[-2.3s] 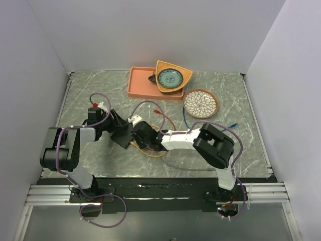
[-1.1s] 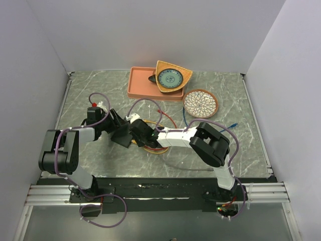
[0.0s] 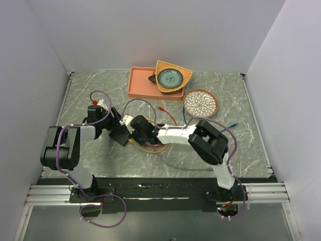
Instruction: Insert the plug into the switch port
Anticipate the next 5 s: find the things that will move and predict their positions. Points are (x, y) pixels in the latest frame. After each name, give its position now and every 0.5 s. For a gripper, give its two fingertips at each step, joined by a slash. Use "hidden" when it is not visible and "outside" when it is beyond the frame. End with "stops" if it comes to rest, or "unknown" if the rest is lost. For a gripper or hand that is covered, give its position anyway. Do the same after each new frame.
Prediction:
red cable: (161, 130) (159, 128) (158, 128) (156, 129) stops
robot's left gripper: (120, 125)/(127, 121) (118, 124)/(126, 121) (114, 127)/(123, 123) (116, 123)/(124, 120) (119, 130)/(124, 127) (120, 127)/(125, 125) stops

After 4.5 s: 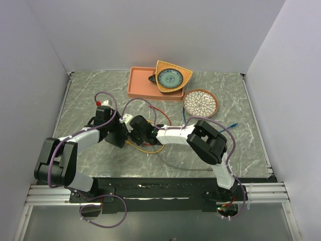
black network switch: (119, 133) (118, 132) (116, 131) (115, 130) (114, 129) (113, 127) (114, 126) (116, 125) (117, 125) stops
red cable: (155, 128) (155, 127) (154, 125) (153, 124) (152, 123) (152, 122) (152, 122) (154, 121) (155, 121) (154, 122) (152, 123)
yellow cable: (148, 138) (148, 136) (147, 135) (146, 133) (145, 131) (145, 130) (146, 129) (147, 128) (148, 127) (147, 130) (146, 133)
robot's left gripper: (121, 126)/(126, 124) (122, 126)/(127, 124) (120, 125)/(128, 122) (108, 123)/(119, 118) (106, 125)/(116, 120) (107, 123)/(116, 119) (108, 121)/(117, 118) (110, 121)/(119, 117) (111, 120)/(120, 117) (113, 120)/(122, 117) (114, 121)/(123, 118)
robot's right gripper: (133, 140)/(134, 139) (133, 139)/(133, 138) (131, 138)/(132, 137) (129, 136)/(130, 134) (129, 136)/(130, 135) (128, 134)/(129, 133) (129, 133)/(130, 132) (131, 131)/(132, 130) (131, 132)/(132, 131) (130, 136)/(130, 135) (130, 138)/(130, 136)

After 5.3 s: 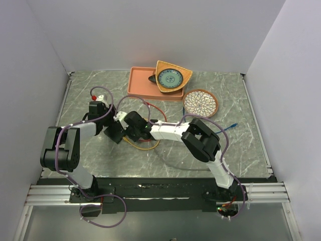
black network switch: (118, 128) (119, 128) (120, 128) (120, 132) stops
grey cable: (175, 161) (175, 161) (175, 161) (175, 161) (175, 161) (175, 161) (175, 159) (174, 149) (172, 116) (194, 106) (190, 129)
robot's left gripper: (115, 121)/(123, 118) (116, 121)/(122, 118) (117, 121)/(123, 118) (114, 127)/(126, 121) (107, 125)/(120, 117) (106, 119)/(119, 111) (107, 120)/(120, 113) (107, 120)/(120, 113) (106, 122)/(119, 115) (106, 122)/(119, 115) (113, 123)/(125, 118)
robot's right gripper: (130, 137)/(131, 136) (131, 136)/(132, 135) (131, 136)/(132, 135) (131, 138)/(133, 136) (130, 135)/(140, 125) (139, 133)/(148, 127) (146, 129)/(146, 129) (150, 106)/(150, 106) (170, 74)/(170, 74) (200, 76)/(200, 76) (162, 101)/(162, 101)

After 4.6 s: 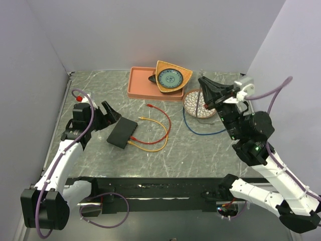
grey cable: (202, 105) (186, 138) (178, 145) (177, 144) stops
robot's left gripper: (107, 122)/(120, 115) (118, 122)/(128, 119) (129, 123)/(135, 124) (138, 127)/(144, 128) (141, 125)/(146, 125) (144, 125)/(147, 125) (146, 123)/(146, 123) (145, 123)/(145, 123) (148, 125)/(148, 125) stops
robot's right gripper: (198, 76)/(198, 76) (155, 129)/(155, 129) (147, 139)/(147, 139) (147, 132)/(147, 132) (147, 131)/(147, 131) (148, 130)/(148, 130) (146, 130)/(149, 126) (150, 126)/(156, 117) (147, 130)/(149, 127) (147, 129)/(147, 129) (148, 131)/(148, 130)

